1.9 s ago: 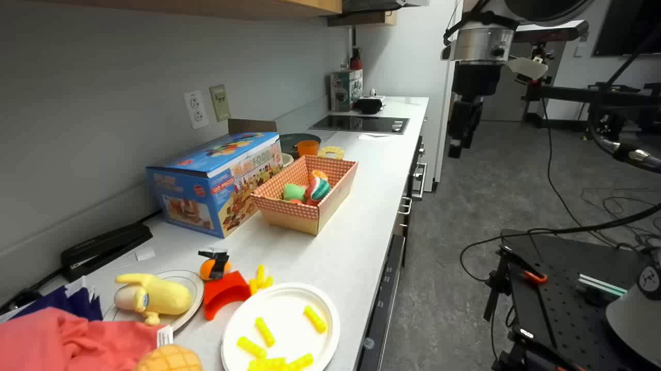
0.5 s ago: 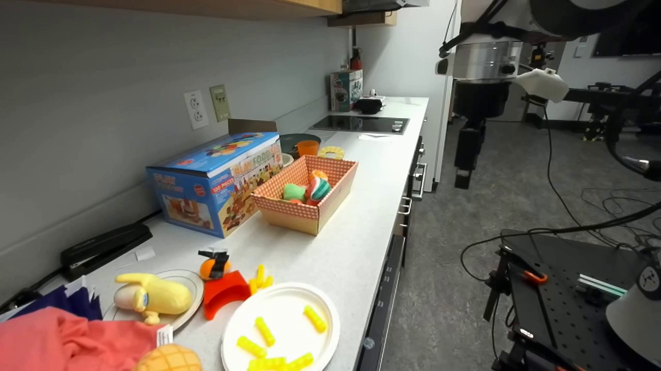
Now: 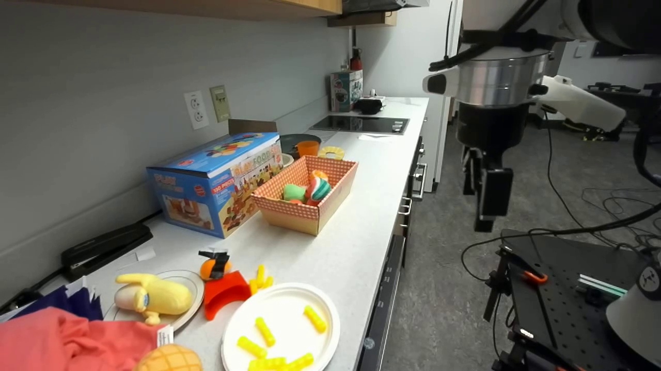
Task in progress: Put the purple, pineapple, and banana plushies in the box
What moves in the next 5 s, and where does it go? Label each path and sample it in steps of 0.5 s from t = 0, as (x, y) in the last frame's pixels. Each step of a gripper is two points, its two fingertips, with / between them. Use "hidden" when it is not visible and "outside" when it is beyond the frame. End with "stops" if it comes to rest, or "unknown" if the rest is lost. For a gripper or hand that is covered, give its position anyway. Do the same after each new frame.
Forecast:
gripper: (468, 192)/(478, 225) (480, 237)/(517, 290) (479, 238)/(517, 292) (442, 209)/(475, 261) (331, 206)/(349, 259) (265, 269)/(280, 336) (241, 338)/outside (238, 346)/outside (233, 350)/outside outside outside

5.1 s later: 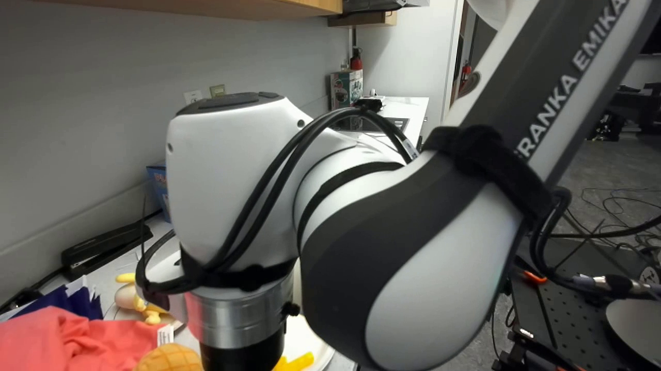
purple plushie: hidden hidden (299, 289) (300, 289) (312, 222) (323, 163) (322, 149) (323, 149) (330, 177) stops
gripper: outside outside (288, 285)/(291, 298) (295, 282)/(298, 295) (307, 222)/(306, 230) (322, 162)/(318, 167) (321, 132)/(315, 136) (324, 137)/(306, 147) (323, 134)/(295, 148) (297, 137)/(269, 154) (246, 153)/(219, 178)

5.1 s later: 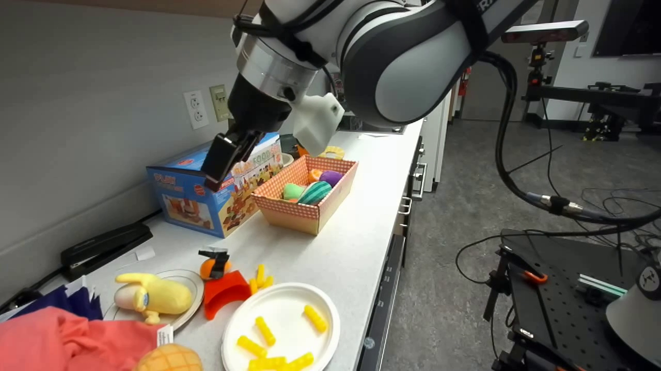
pineapple plushie: (167, 365) (167, 365) (167, 365) (167, 365) (167, 365) (167, 365) (166, 365) (152, 368) (126, 344) (123, 281) (142, 244)
gripper: (240, 157)/(212, 184) (194, 210)/(172, 256) (195, 213)/(178, 260) (188, 225)/(173, 276) (161, 284)/(159, 351) (147, 315)/outside (160, 353)/outside (147, 367)/outside (128, 343)/(129, 354) (151, 248)/(150, 256) (205, 201)/(202, 208)

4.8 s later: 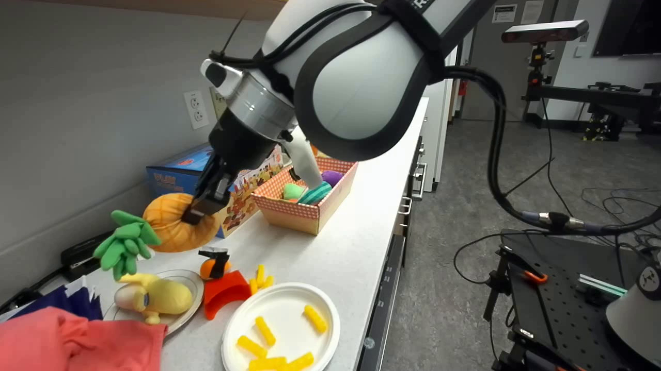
pineapple plushie: (163, 231) (110, 265) (143, 310) (182, 356) (190, 365) (190, 365) (190, 365) (190, 365) (190, 365) (185, 365) (174, 355)
gripper: (188, 213)/(187, 220) (169, 208)/(163, 233) (76, 278)/(71, 325) (105, 261)/(104, 278) (107, 256)/(106, 285) (138, 253)/(140, 310) (157, 291)/(168, 351) (161, 331)/outside (164, 369)/outside outside outside

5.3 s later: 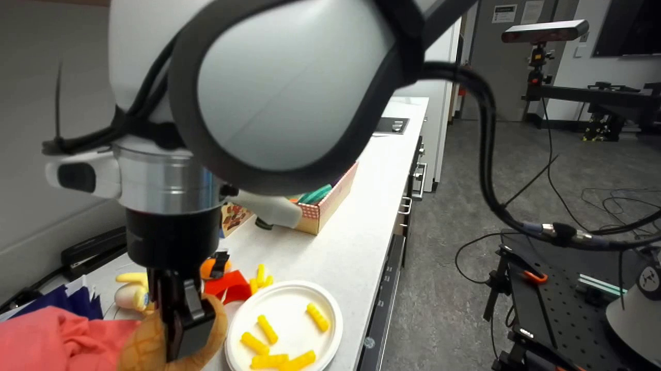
pineapple plushie: (165, 342) (163, 317) (180, 299) (237, 231) (290, 178) (306, 162) (303, 155) (299, 149) (298, 148) (297, 148) (307, 173)
gripper: (172, 341)/(177, 354) (181, 293)/(187, 305) (190, 289)/(196, 301) (256, 211)/(259, 219) (304, 165)/(305, 172) (316, 156)/(316, 162) (315, 146)/(314, 152) (309, 144)/(306, 149) (304, 150)/(300, 155) (306, 138)/(292, 154) (302, 125)/(283, 146)

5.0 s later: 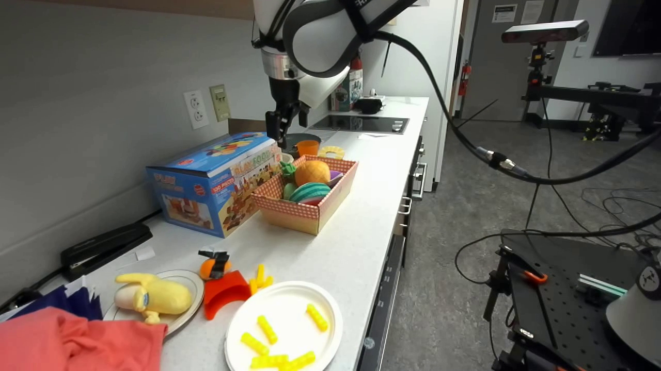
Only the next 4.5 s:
gripper: (302, 125)/(283, 146) (287, 125)/(267, 147) (249, 153)/(227, 177) (226, 172)/(204, 200) (228, 172)/(206, 200) (209, 212)/(188, 248) (183, 241)/(161, 281) (174, 250)/(151, 289) (162, 277)/(143, 309) (149, 288)/(142, 297)

